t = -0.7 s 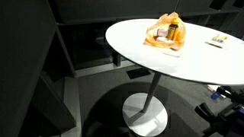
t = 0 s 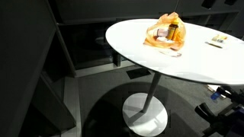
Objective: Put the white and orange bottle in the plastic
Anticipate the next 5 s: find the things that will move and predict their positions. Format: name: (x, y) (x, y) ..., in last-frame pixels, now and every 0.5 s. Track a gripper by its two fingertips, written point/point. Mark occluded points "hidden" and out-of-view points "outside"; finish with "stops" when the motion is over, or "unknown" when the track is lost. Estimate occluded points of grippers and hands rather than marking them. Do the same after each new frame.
white and orange bottle: (218, 41) (218, 41) (218, 41) (218, 41) (218, 41) (218, 41) (217, 41) (214, 41) (211, 40) (205, 31) (197, 26)
black robot gripper: (206, 8)/(229, 4) (204, 11)/(224, 8) (204, 16)/(221, 12) (212, 22)/(228, 17) (218, 27)/(234, 21) (218, 29)/(233, 24) (217, 34)/(231, 30) (213, 37)/(224, 32) (209, 39)/(217, 35) (203, 31)/(210, 29) (195, 26)/(202, 24)

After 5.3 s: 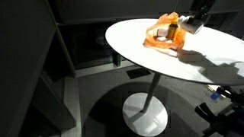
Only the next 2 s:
white and orange bottle: (190, 25) (180, 26) (170, 29) (170, 35) (170, 35)
black robot gripper: (189, 24)/(196, 22) (179, 25)/(185, 23) (169, 27)/(175, 27) (169, 28)/(178, 29) (181, 21)/(193, 20)

